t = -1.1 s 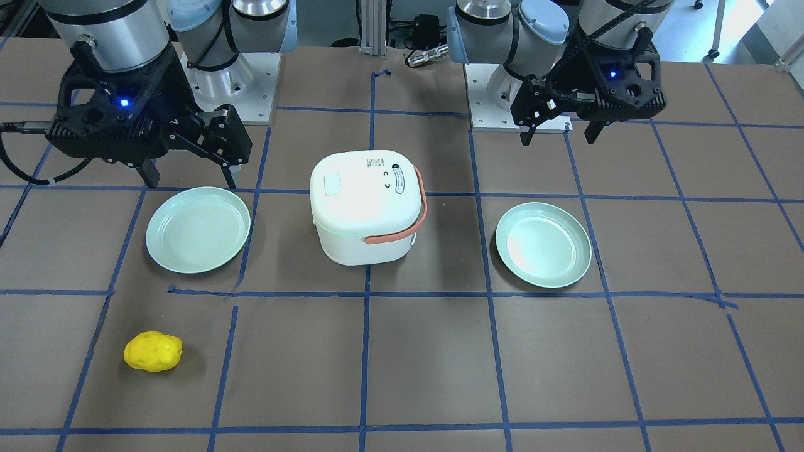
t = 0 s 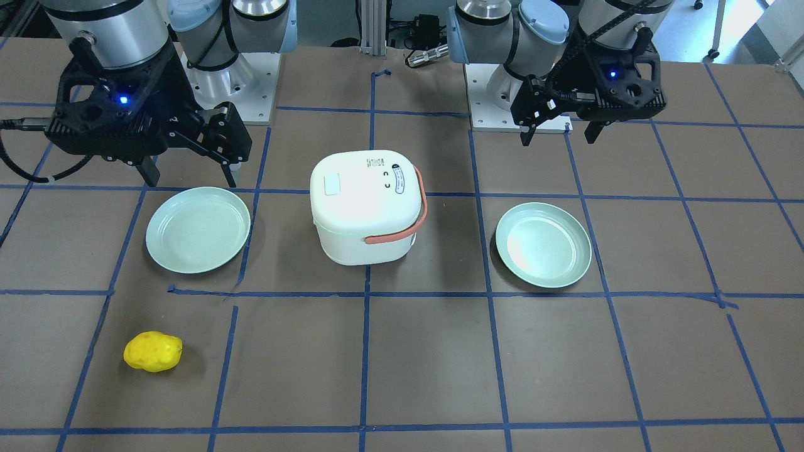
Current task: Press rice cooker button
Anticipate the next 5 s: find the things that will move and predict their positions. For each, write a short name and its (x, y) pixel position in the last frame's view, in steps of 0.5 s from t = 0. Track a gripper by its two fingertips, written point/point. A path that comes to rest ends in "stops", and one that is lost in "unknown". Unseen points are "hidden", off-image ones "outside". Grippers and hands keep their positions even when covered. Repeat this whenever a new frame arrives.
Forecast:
white rice cooker lid: (366, 187) (366, 187) (366, 187) (366, 187) (366, 187) (366, 187) (368, 184) (377, 174) (386, 164) (400, 155) (416, 152)
robot's right gripper: (228, 182)/(154, 180) (228, 181)/(154, 179) (230, 184)/(172, 183) (263, 183)/(263, 183) (310, 178)/(310, 178) (328, 176)/(328, 176) (329, 181)/(329, 181) (329, 185)/(329, 185) (328, 168)/(284, 169) (272, 170)/(206, 170) (227, 178)/(156, 174)

